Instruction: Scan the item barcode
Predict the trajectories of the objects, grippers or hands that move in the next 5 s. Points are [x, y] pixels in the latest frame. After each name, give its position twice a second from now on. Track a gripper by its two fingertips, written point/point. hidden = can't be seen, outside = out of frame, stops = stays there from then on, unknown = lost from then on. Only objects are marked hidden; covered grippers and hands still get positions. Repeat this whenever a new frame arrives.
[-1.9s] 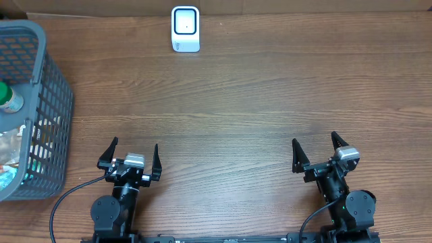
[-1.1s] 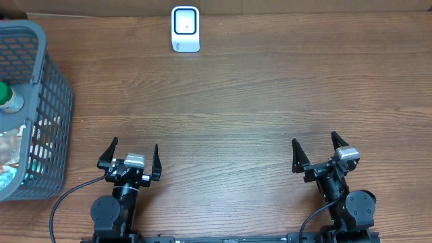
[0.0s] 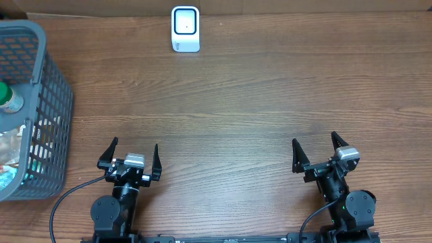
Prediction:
robot's left gripper: [117, 139]/[155, 145] [117, 139]/[155, 145] [117, 139]/[155, 145] [117, 139]/[155, 145] [117, 139]/[155, 145] [117, 140]/[154, 145] [118, 123]/[156, 130] [118, 104]/[156, 109] [126, 94]/[162, 96] [34, 74]/[76, 55] outside/[9, 77]

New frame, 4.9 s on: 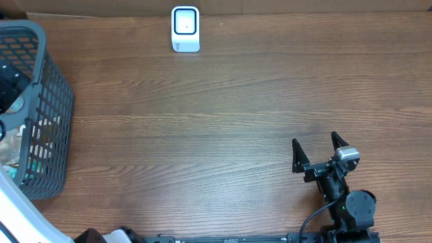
beige and brown snack pouch: [16, 144] [16, 144] [16, 144] [16, 144] [16, 144] [19, 142] [9, 106] [6, 71] [124, 81] [225, 93] [253, 109]
robot's left gripper: outside/[17, 72] outside outside [15, 167]/[27, 132] [29, 162]/[39, 132] [38, 147]/[38, 147] [4, 118]/[4, 118] outside [127, 70]/[127, 70] [215, 85]/[215, 85] [244, 98]/[245, 98]

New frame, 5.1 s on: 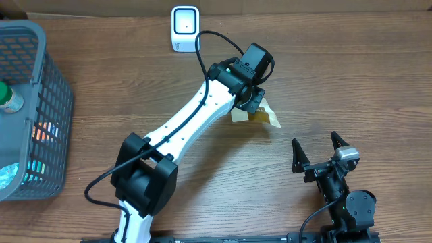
beige and brown snack pouch: [254, 111] [263, 115] [259, 126] stops
small orange tissue pack: [45, 132] [45, 132] [45, 132] [45, 132] [45, 132] [45, 132] [45, 132] [45, 132] [46, 133] [40, 127] [19, 91]
robot's left gripper: [246, 99]/[246, 99] [258, 105]/[259, 106] [244, 103]/[263, 110] [182, 47]/[209, 48] [3, 49]/[45, 19] outside [17, 143]/[35, 110] [29, 144]/[44, 113] [39, 145]/[53, 117] [47, 138]/[51, 129] [16, 105]/[20, 97]

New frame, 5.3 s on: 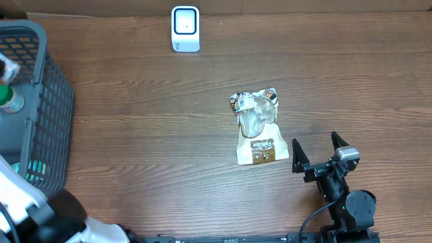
small orange tissue pack: [7, 70] [142, 59] [176, 88] [209, 116] [223, 128] stops
robot's left gripper: [0, 69]/[5, 60] [145, 67]/[154, 63] [216, 111]/[224, 111] [208, 114]/[235, 111] [147, 68]/[187, 59] outside/[6, 77] [7, 157]/[23, 121] [30, 171]/[44, 141] [37, 179]/[48, 156] [42, 173]/[43, 171] [31, 145]/[32, 144]

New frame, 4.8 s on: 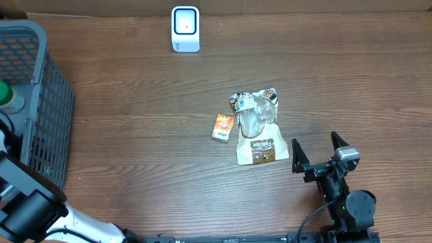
robot's left gripper: [44, 168]/[45, 166] [11, 97]/[12, 95] [130, 84]/[132, 83] [196, 107]/[198, 107] [195, 117]/[210, 117] [193, 119]/[215, 120] [168, 81]/[195, 77] [34, 90]/[73, 60] outside/[13, 85] outside/[10, 102] outside/[14, 128]

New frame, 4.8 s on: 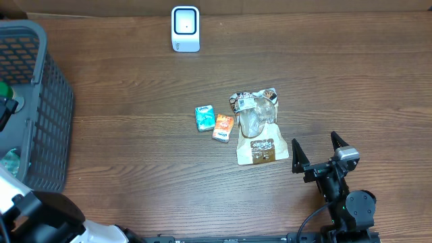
teal wet wipes packet: [8, 169] [8, 169] hidden hidden hidden [13, 82] hidden hidden hidden [180, 135] [180, 135]
robot's left gripper: outside/[11, 114] outside/[18, 143] [2, 181]/[22, 155] [8, 179]/[23, 161] [19, 169]/[20, 168] [8, 104]/[9, 103] [36, 51]/[37, 50] [131, 72]/[132, 72] [177, 114]/[178, 114] [169, 129]/[191, 126] [122, 64]/[159, 52]

